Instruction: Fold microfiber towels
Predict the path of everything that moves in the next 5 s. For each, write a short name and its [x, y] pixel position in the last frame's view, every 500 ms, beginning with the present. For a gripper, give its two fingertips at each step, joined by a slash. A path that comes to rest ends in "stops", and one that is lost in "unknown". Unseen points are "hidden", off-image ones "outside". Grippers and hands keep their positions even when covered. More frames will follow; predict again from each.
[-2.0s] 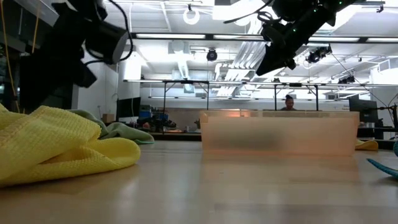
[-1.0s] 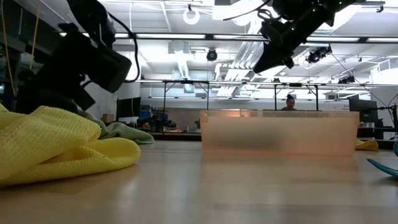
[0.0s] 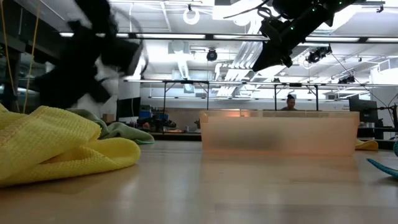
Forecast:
green microfiber towel: [104, 129] [137, 116] [194, 101] [187, 101] [178, 96] [176, 94] [175, 93] [182, 95] [194, 99] [207, 103] [199, 104]
robot's left gripper: [45, 126]/[45, 126] [169, 42]/[169, 42] [182, 7]/[182, 7] [178, 4]/[178, 4] [175, 1]/[175, 1] outside outside outside [178, 29]/[178, 29] [207, 35]/[207, 35] [186, 27]/[186, 27]
robot's right gripper: [253, 70]/[253, 70] [250, 67]/[251, 67] [244, 58]/[244, 59] [237, 87]/[238, 89] [210, 103]/[209, 105] [195, 115]/[195, 116] [184, 119]/[184, 119] [179, 117]/[179, 117] [205, 85]/[205, 85] [236, 66]/[236, 66] [234, 63]/[234, 63]

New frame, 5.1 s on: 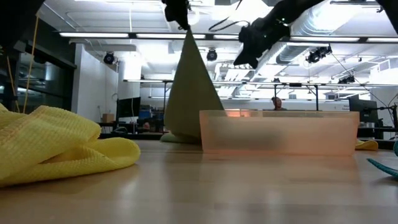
green microfiber towel: [195, 104] [197, 104] [197, 104] [197, 104] [201, 98] [206, 88] [201, 87] [195, 84] [192, 86] [194, 102] [194, 116]
robot's left gripper: [186, 27]/[186, 27] [186, 26]/[186, 26] [188, 25]/[188, 25] [189, 27]/[189, 27] [174, 24]/[174, 24] [161, 31]/[162, 31] [140, 39]/[141, 39] [139, 39]/[139, 39] [137, 30]/[137, 30] [132, 51]/[132, 51] [108, 82]/[108, 82]
robot's right gripper: [234, 64]/[234, 64] [227, 103]/[227, 105] [227, 128]/[226, 133] [223, 131]/[223, 131] [226, 81]/[226, 81] [235, 35]/[235, 35] [247, 38]/[247, 38] [247, 41]/[247, 41] [246, 45]/[246, 45] [252, 72]/[252, 72] [268, 91]/[268, 91]

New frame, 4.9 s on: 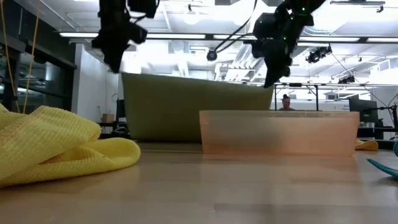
green microfiber towel: [195, 116] [191, 119] [190, 119] [194, 125] [195, 130] [195, 133] [195, 134] [195, 134] [195, 134] [195, 134] [195, 138]
robot's left gripper: [114, 75]/[114, 75] [97, 86]/[97, 86] [100, 79]/[100, 79] [121, 92]/[121, 92] [129, 112]/[129, 112] [128, 116]/[128, 116] [129, 120]/[129, 120] [128, 119]/[129, 119] [129, 118]/[129, 119] [126, 118]/[126, 119] [123, 118]/[126, 122]
robot's right gripper: [267, 89]/[267, 89] [268, 88]/[268, 88] [263, 86]/[263, 86] [265, 96]/[265, 96] [261, 112]/[261, 112] [254, 124]/[254, 124] [253, 123]/[253, 123] [252, 122]/[252, 122] [253, 122]/[253, 122] [250, 121]/[251, 121] [246, 119]/[255, 120]

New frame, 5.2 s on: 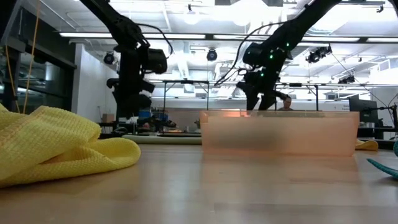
robot's left gripper: [123, 114]/[128, 118] [155, 90]/[161, 89] [169, 76]/[174, 72] [173, 74]/[177, 70] [165, 77]/[167, 75] [138, 122]/[137, 124] [127, 132]/[125, 137] [128, 135]/[126, 139] [124, 138]/[122, 140] [119, 139]/[119, 139] [119, 139]/[119, 139]
robot's right gripper: [248, 113]/[257, 115] [263, 109]/[272, 112] [258, 89]/[265, 96] [256, 87]/[263, 94] [256, 87]/[262, 94] [256, 87]/[262, 94] [256, 87]/[262, 95] [254, 84]/[261, 93] [259, 90]/[264, 98] [265, 118]/[271, 124] [266, 119]/[267, 121]

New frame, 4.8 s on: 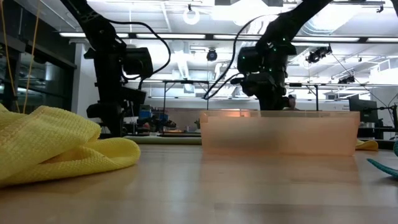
robot's left gripper: [119, 139]/[119, 139] [119, 139]/[119, 139] [119, 139]/[119, 139] [119, 139]/[119, 139] [118, 140]/[118, 140] [114, 140]/[114, 140] [116, 135]/[116, 135] [123, 131]/[121, 134] [139, 131]/[137, 136] [136, 139]/[133, 144] [141, 129]/[136, 131]
robot's right gripper: [265, 122]/[269, 125] [263, 115]/[263, 115] [261, 121]/[260, 124] [257, 142]/[256, 141] [266, 145]/[264, 143] [267, 145]/[266, 144] [266, 145]/[264, 144] stops

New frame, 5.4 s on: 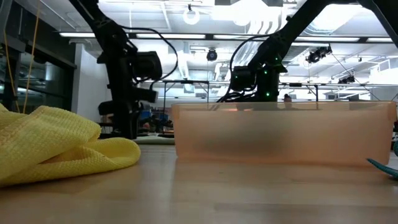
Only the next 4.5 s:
robot's left gripper: [134, 140]/[129, 143] [129, 144]/[124, 146] [127, 144]/[124, 146] [128, 141]/[122, 144] [125, 135]/[119, 136] [128, 139]/[122, 142] [124, 142]/[120, 145] [120, 143]/[117, 144] [110, 145]/[110, 145] [112, 131]/[112, 131]
robot's right gripper: [264, 145]/[263, 144] [264, 141]/[263, 141] [268, 139]/[267, 139] [275, 139]/[271, 140] [262, 135]/[259, 135] [262, 135]/[257, 135] [276, 146]/[269, 145] [274, 148]/[269, 147] [277, 147]/[277, 147] [277, 131]/[277, 131]

